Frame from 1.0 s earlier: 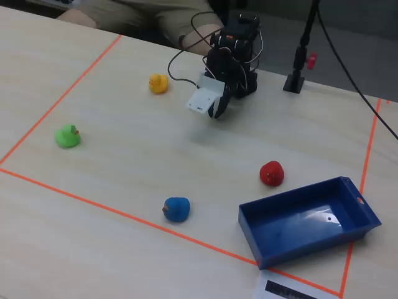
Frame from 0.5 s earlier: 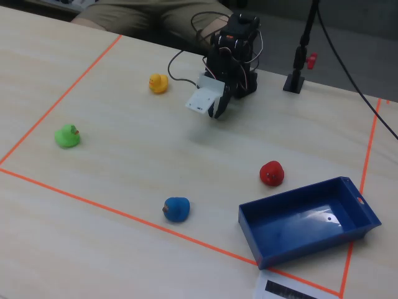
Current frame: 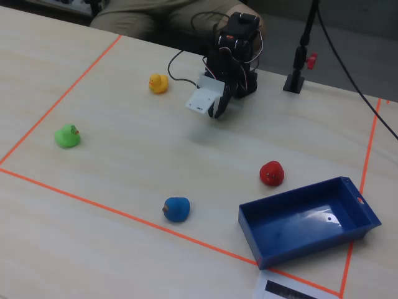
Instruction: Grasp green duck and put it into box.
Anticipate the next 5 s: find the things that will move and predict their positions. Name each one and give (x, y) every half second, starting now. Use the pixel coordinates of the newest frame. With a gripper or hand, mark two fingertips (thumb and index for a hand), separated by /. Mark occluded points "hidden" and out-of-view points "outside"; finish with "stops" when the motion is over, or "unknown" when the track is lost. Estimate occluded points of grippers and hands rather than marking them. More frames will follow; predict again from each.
black robot gripper: (211, 117)/(216, 118) (211, 117)/(216, 118) (211, 117)/(216, 118) (198, 109)/(206, 113) (182, 98)/(194, 105) (109, 46)/(122, 61) (69, 38)/(77, 57) (61, 71)/(70, 91) (47, 88)/(56, 108) (52, 105)/(60, 125) (55, 116)/(63, 136)
human hand: outside outside outside outside outside outside outside outside (392, 119)/(394, 130) (377, 135)/(382, 151) (368, 144)/(372, 159)

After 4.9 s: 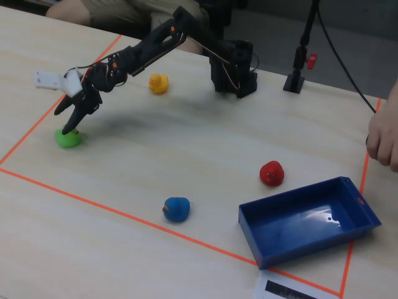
green rubber duck: (68, 136) (68, 136) (68, 136) (65, 133) (72, 131) (162, 136) (252, 141) (341, 146) (325, 172) (308, 199) (294, 220)
black robot gripper: (55, 114)/(63, 134) (57, 123)/(65, 143) (58, 124)/(66, 144) (61, 125)/(65, 140) (67, 123)/(69, 133) (156, 131)/(162, 137) (245, 139)/(255, 142) (334, 147)/(348, 146) (319, 159)/(338, 158) (304, 172)/(327, 171) (297, 151)/(314, 149)
human hand: (370, 143)/(373, 158) (361, 148)/(365, 163) (363, 156)/(366, 171) (368, 162)/(371, 177) (381, 158)/(386, 172) outside outside outside outside outside outside

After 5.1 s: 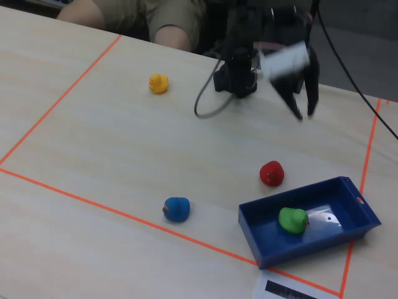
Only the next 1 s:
black robot gripper: (301, 120)/(310, 116) outside (217, 115)/(223, 115)

